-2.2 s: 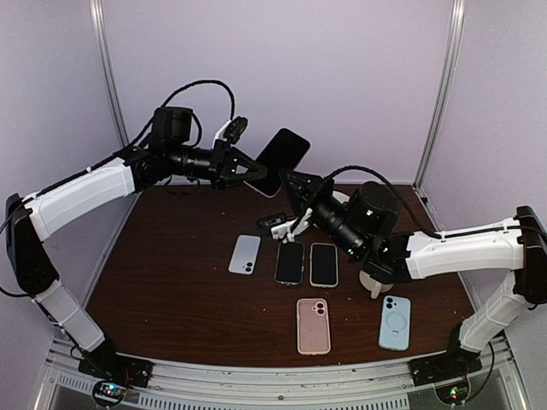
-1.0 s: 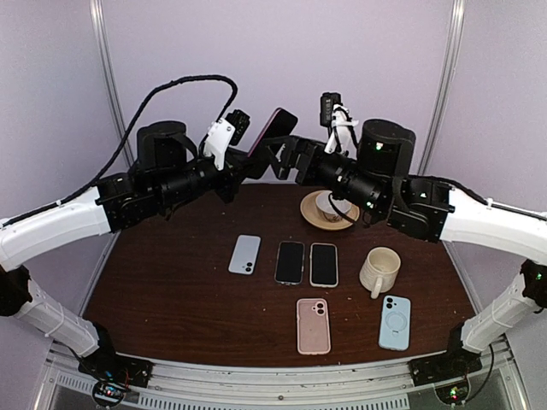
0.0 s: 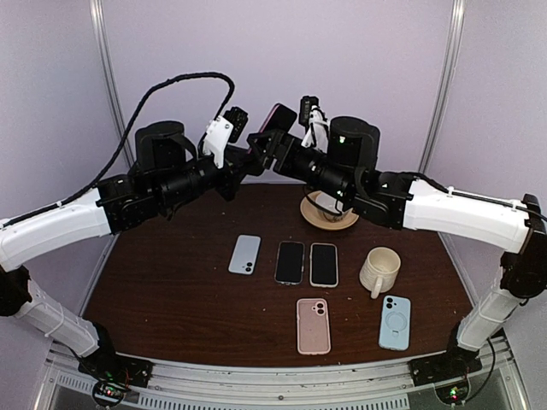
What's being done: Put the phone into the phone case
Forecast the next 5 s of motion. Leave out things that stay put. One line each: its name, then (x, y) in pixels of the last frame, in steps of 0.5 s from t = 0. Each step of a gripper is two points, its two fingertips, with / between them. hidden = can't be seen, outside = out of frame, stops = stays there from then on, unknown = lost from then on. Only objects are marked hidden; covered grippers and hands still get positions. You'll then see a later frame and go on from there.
black-screen phone with pink edges: (269, 140) (277, 157) (317, 202) (335, 269) (358, 279) (347, 274) (333, 268) (321, 294) (317, 317) stops
left gripper: (262, 159)/(259, 167) (242, 162)/(253, 201) (223, 212)/(248, 232) (241, 264)/(252, 273) (257, 315)/(265, 322) (269, 317)/(276, 324) (280, 314)/(288, 320) (247, 262)/(258, 271) (234, 243)/(245, 253) stops
right gripper: (249, 138)/(261, 163) (259, 154)/(268, 171) (299, 206)/(306, 215) (321, 278)/(331, 283) (342, 283)/(351, 291) (340, 281)/(350, 296) (337, 278)/(347, 300) (313, 303)/(332, 311) (305, 329)/(330, 329) stops

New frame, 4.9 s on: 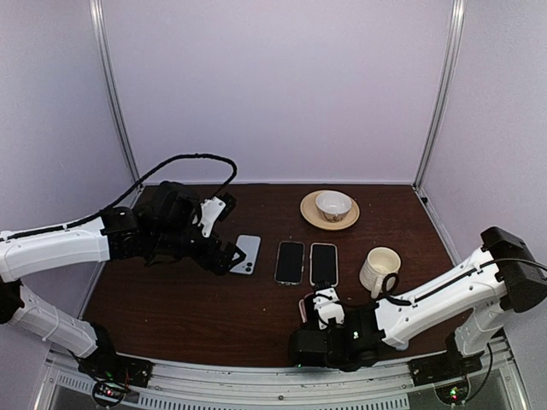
right gripper: (306, 332)/(332, 332) (306, 334)/(332, 334) (305, 336)/(332, 336) (305, 337)/(332, 337) (302, 341)/(333, 338) (307, 343)/(334, 340) (320, 342)/(335, 341) (322, 342)/(330, 341) (312, 343)/(320, 341) (308, 344)/(315, 342) (330, 336)/(337, 335)

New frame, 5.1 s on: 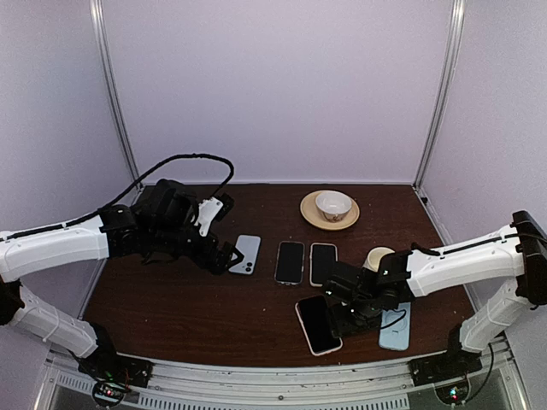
black-screen phone with pink edges: (319, 325) (319, 325) (319, 325) (319, 325) (318, 326) (316, 326) (315, 326) (309, 325) (307, 319) (304, 295) (301, 284)
pink phone case: (319, 326) (319, 326) (319, 326) (319, 326) (318, 327) (316, 327) (315, 327) (309, 326) (307, 320) (304, 296) (300, 285)
left gripper: (233, 245)/(244, 256) (233, 245)/(244, 256) (232, 243)/(243, 254) (232, 243)/(242, 254) (232, 243)/(242, 254) (232, 243)/(242, 254) (232, 243)/(242, 254) (237, 247)/(248, 257) (253, 262)/(259, 269) (274, 266)/(275, 273) (291, 266)/(288, 272)
right gripper: (334, 334)/(341, 334) (340, 335)/(346, 336) (333, 340)/(339, 340) (311, 344)/(319, 343) (304, 347)/(318, 344) (305, 350)/(325, 344) (305, 350)/(326, 344) (303, 350)/(325, 342) (306, 349)/(325, 341) (301, 318)/(317, 328) (297, 303)/(314, 322)

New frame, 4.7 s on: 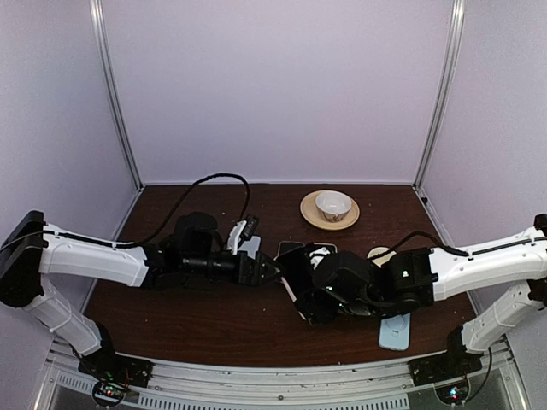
black-screen phone with pink edges: (303, 284) (298, 285) (291, 291) (292, 310) (300, 329) (305, 334) (305, 335) (303, 333) (300, 332) stops
pink phone case: (303, 286) (297, 286) (289, 291) (290, 310) (297, 330) stops
left gripper: (283, 267)/(281, 274) (293, 267)/(290, 272) (295, 271)/(292, 276) (296, 289)/(291, 294) (303, 306)/(296, 312) (300, 306)/(293, 313) (285, 313)/(282, 321) (274, 342)/(275, 349) (280, 345)/(282, 352) (281, 345)/(283, 352) (277, 335)/(279, 342)
right gripper: (298, 305)/(313, 322) (296, 300)/(315, 321) (301, 295)/(324, 320) (314, 302)/(337, 326) (323, 318)/(339, 338) (326, 336)/(335, 349) (324, 353)/(330, 356) (325, 352)/(331, 355) (323, 351)/(328, 354) (318, 350)/(325, 353) (307, 352)/(315, 353)

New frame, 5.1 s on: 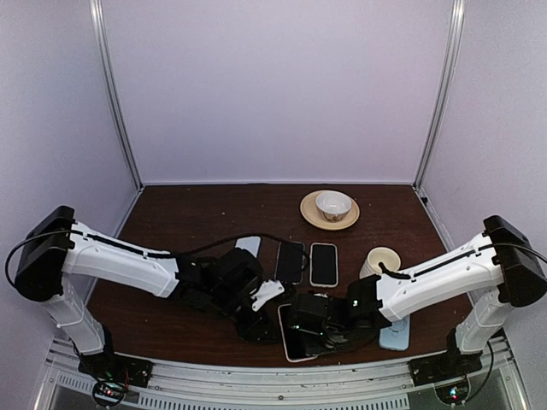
left gripper: (277, 333)/(279, 340) (275, 325)/(273, 331) (282, 344)/(279, 352) (284, 352)/(281, 359) (285, 353)/(281, 360) (285, 353)/(281, 361) (285, 354)/(281, 361) (271, 333)/(266, 342) (249, 315)/(243, 326) (244, 315)/(239, 325) (266, 319)/(262, 328)
right gripper: (306, 352)/(314, 353) (305, 351)/(313, 353) (294, 353)/(301, 354) (289, 354)/(296, 355) (318, 354)/(325, 355) (317, 356)/(324, 357) (309, 360)/(317, 361) (298, 360)/(306, 359) (282, 349)/(290, 347) (283, 337)/(291, 335) (302, 318)/(309, 318)

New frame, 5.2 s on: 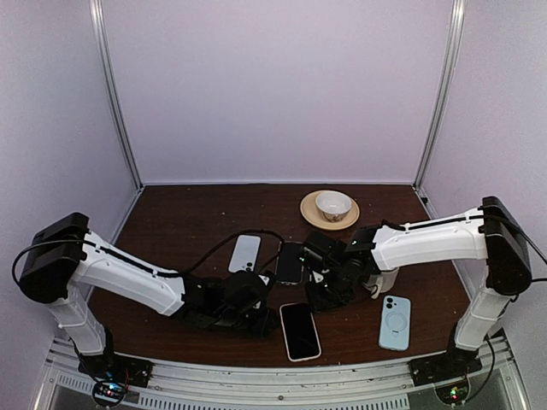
left gripper: (279, 319)/(275, 327) (282, 323)/(278, 330) (281, 322)/(277, 329) (278, 317)/(275, 324) (274, 310)/(270, 316) (267, 304)/(263, 310) (267, 309)/(263, 315) (268, 310)/(265, 316) (268, 308)/(264, 314) (262, 302)/(259, 308) (249, 297)/(245, 303)
right gripper: (311, 309)/(318, 310) (307, 315)/(314, 317) (305, 313)/(311, 315) (302, 314)/(309, 315) (299, 316)/(305, 318) (298, 314)/(305, 315) (301, 297)/(307, 298) (298, 300)/(305, 302) (296, 305)/(303, 306) (294, 307)/(300, 308) (289, 309)/(296, 312)

